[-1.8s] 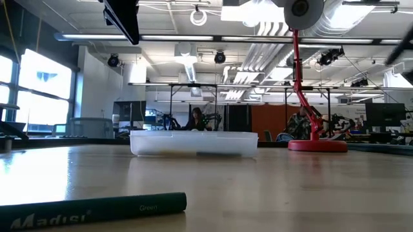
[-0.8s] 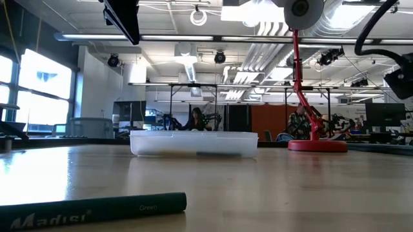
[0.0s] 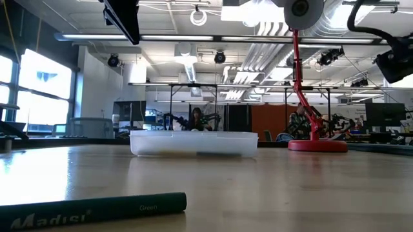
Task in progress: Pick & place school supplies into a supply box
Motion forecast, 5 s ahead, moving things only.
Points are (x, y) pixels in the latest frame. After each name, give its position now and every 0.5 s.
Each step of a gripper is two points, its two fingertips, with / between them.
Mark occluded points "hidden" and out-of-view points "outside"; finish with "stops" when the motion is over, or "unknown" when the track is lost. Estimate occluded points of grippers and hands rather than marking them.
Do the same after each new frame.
purple pen: hidden hidden hidden (326, 107) (246, 112) (214, 125) (218, 139) (220, 146) stops
robot's left gripper: (138, 44)/(138, 41) (138, 44)/(138, 41) (138, 44)/(138, 41) (143, 42)/(144, 38) (143, 42)/(144, 38) (145, 41)/(145, 37) (144, 42)/(144, 38) (144, 42)/(144, 38) (143, 42)/(143, 38) (127, 59)/(126, 55) (109, 94)/(109, 89)
robot's right gripper: outside outside outside (341, 115)/(341, 115) (239, 113)/(238, 113) (220, 121)/(220, 121) (222, 136)/(221, 135) (227, 132)/(223, 129) (214, 91)/(212, 87) (313, 50)/(307, 53) outside

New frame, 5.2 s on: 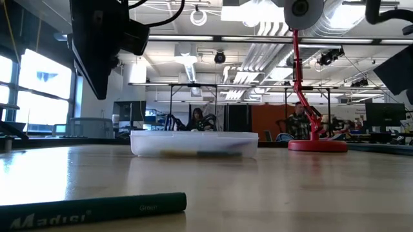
pink marker: hidden hidden hidden hidden hidden (257, 157) (257, 157) (253, 147) (243, 122) (225, 111) (203, 123)
robot's left gripper: (103, 98)/(103, 94) (104, 99)/(104, 95) (103, 99)/(104, 95) (107, 99)/(107, 95) (107, 99)/(107, 95) (106, 99)/(106, 95) (107, 99)/(106, 95) (107, 99)/(106, 95) (107, 99)/(106, 95) (112, 97)/(111, 93) (103, 77)/(98, 66)
robot's right gripper: outside outside outside (362, 160)/(361, 160) (280, 114)/(280, 114) (195, 76)/(195, 76) (250, 111)/(248, 109) (286, 159)/(282, 155) (286, 170)/(284, 168) (230, 85)/(229, 85) (221, 130)/(221, 129)

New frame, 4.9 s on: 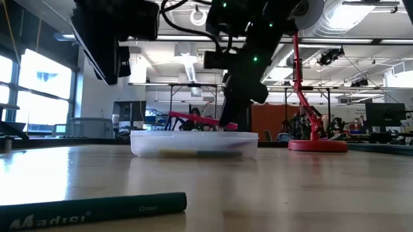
pink marker: (203, 120) (205, 135) stops
dark green marker: (86, 211) (86, 211) (86, 211) (86, 211) (87, 211) (87, 211) (88, 211) (103, 207) (155, 182) (179, 170) (199, 135)
robot's left gripper: (113, 85)/(110, 77) (136, 88)/(130, 76) (54, 99)/(36, 81) (86, 85)/(64, 63) (107, 134)/(95, 119) (117, 138)/(105, 132) (83, 175)/(58, 179) (92, 205)/(74, 218) (138, 193)/(137, 197) (164, 168)/(164, 169) (191, 115)/(193, 116)
robot's right gripper: (222, 124)/(221, 123) (227, 130)/(226, 127) (225, 83)/(223, 83) (206, 58)/(205, 59) (217, 68)/(216, 69) (227, 76)/(226, 77) (227, 75)/(225, 77) (227, 75)/(225, 77) (227, 74)/(225, 76) (252, 64)/(247, 67) outside

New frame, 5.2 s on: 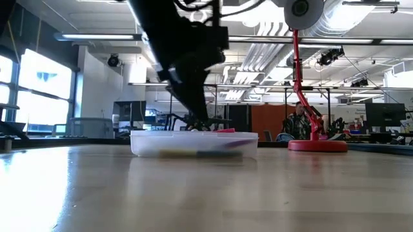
dark green marker: (206, 121) (192, 143) (192, 149) stops
green crayon: hidden hidden hidden hidden hidden (327, 160) (217, 92) (214, 118) (210, 144) stops
robot's left gripper: (203, 117)/(205, 118) (187, 129)/(189, 130) (185, 131)/(188, 135) (179, 63)/(183, 61) outside outside outside (128, 48)/(130, 46) (149, 110)/(152, 110) (144, 142)/(144, 142) (154, 159)/(154, 159)
robot's right gripper: outside outside outside outside outside (323, 94)/(321, 94) (226, 115)/(226, 115) (225, 123)/(225, 121) (224, 108)/(226, 107) (216, 117)/(216, 117) (219, 139)/(219, 139)

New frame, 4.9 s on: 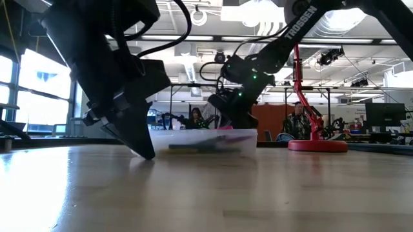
translucent plastic supply box: (194, 142) (194, 144) (191, 144) (187, 144) (187, 144) (186, 143) (185, 140) (183, 137) (183, 123) (190, 133) (192, 137)
purple pen: (221, 143) (221, 146) (219, 147) (215, 147) (214, 148) (213, 148) (212, 148) (211, 148) (209, 148) hidden hidden
pink marker: (205, 133) (205, 142) (203, 143) (200, 145) (199, 146) (199, 146) (198, 146) (197, 146) (195, 146) hidden hidden
dark green marker: (192, 147) (192, 150) (189, 150) (184, 150) (183, 150) (182, 150) (181, 151) (179, 151) (177, 151) hidden hidden
green crayon: (209, 141) (208, 144) (205, 146) (200, 147) (199, 148) (198, 148) (196, 149) (194, 150) (191, 150) hidden hidden
robot's left gripper: (152, 160)/(153, 160) (154, 160)/(154, 160) (155, 159)/(156, 159) (154, 158)/(155, 158) (153, 159)/(153, 159) (154, 159)/(154, 159) (154, 159)/(154, 159) (154, 158)/(154, 158) (154, 158)/(154, 158) (154, 158)/(154, 158) (168, 114)/(168, 114)
robot's right gripper: (219, 138)/(219, 138) (215, 128)/(215, 128) (220, 143)/(220, 143) (212, 135)/(212, 135) (214, 120)/(214, 120) (219, 146)/(219, 146) (215, 146)/(215, 146) (209, 120)/(209, 120) (201, 89)/(201, 89) (200, 74)/(200, 74) (221, 101)/(221, 101)

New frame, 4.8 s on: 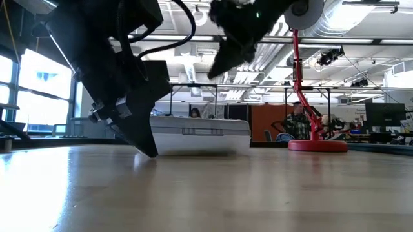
translucent plastic supply box: (192, 137) (192, 137) (193, 138) (184, 137) stops
robot's left gripper: (155, 155)/(155, 155) (158, 84)/(158, 84) (158, 131)/(158, 131) (140, 37)/(140, 37) (87, 28)/(87, 27) (75, 35)/(74, 34) (67, 39)/(65, 38) (73, 51)/(72, 50) stops
robot's right gripper: (210, 75)/(210, 75) (229, 120)/(229, 120) (234, 130)/(234, 130) (245, 37)/(245, 37) (323, 10)/(323, 10) (354, 20)/(354, 20) (338, 47)/(338, 47) (350, 39)/(350, 39) (357, 31)/(357, 31) (354, 24)/(354, 24) (332, 40)/(332, 40)

